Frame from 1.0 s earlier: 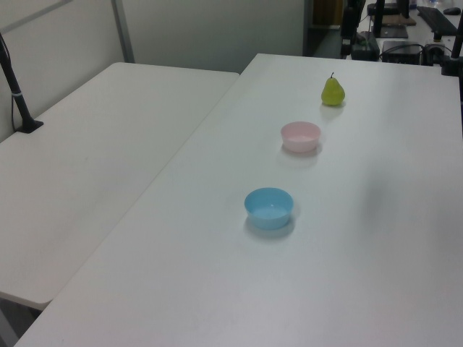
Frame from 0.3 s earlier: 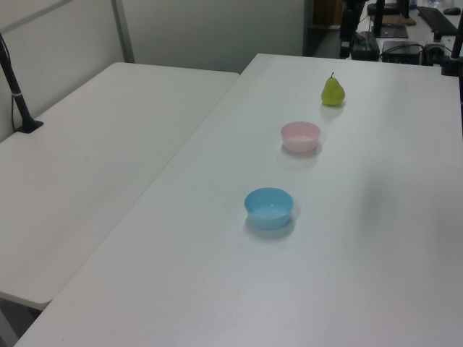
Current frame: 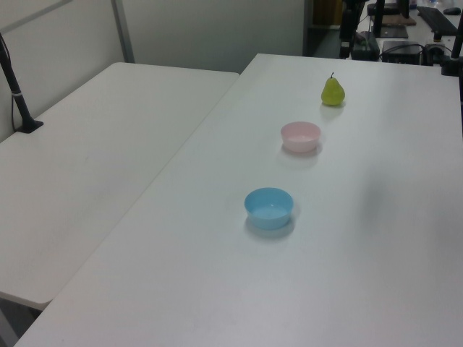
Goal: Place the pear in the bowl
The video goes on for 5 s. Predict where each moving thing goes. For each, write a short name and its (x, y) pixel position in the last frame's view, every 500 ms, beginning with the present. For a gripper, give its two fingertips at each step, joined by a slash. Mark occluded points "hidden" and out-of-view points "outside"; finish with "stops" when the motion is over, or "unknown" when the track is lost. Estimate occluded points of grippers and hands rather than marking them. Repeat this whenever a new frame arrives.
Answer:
green pear: (333, 93) (333, 93) (333, 93) (333, 93) (333, 93) (333, 93) (332, 92) (331, 92) (330, 84) (328, 66) (319, 63)
gripper: (349, 47)/(344, 58) (349, 45)/(351, 56) (341, 42)/(343, 53) (334, 55)/(335, 68) (339, 68)/(339, 82) (336, 78)/(336, 91) (335, 84)/(335, 92) (334, 84)/(334, 91) (334, 79)/(334, 87) (332, 56)/(332, 63) (326, 49)/(326, 55)

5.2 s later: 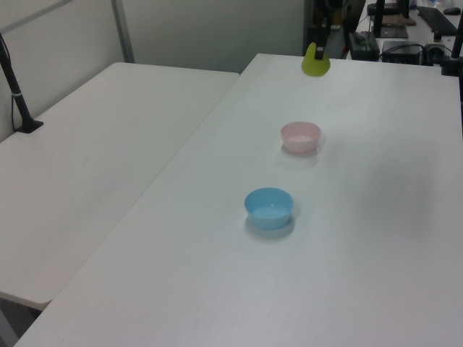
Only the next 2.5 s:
green pear: (315, 61) (303, 96) (300, 123) (300, 129) stops
gripper: (320, 53)/(318, 59) (307, 88)/(306, 94) (304, 115)/(303, 123) (303, 118)/(302, 129) (309, 88)/(307, 103) (343, 39)/(339, 52)

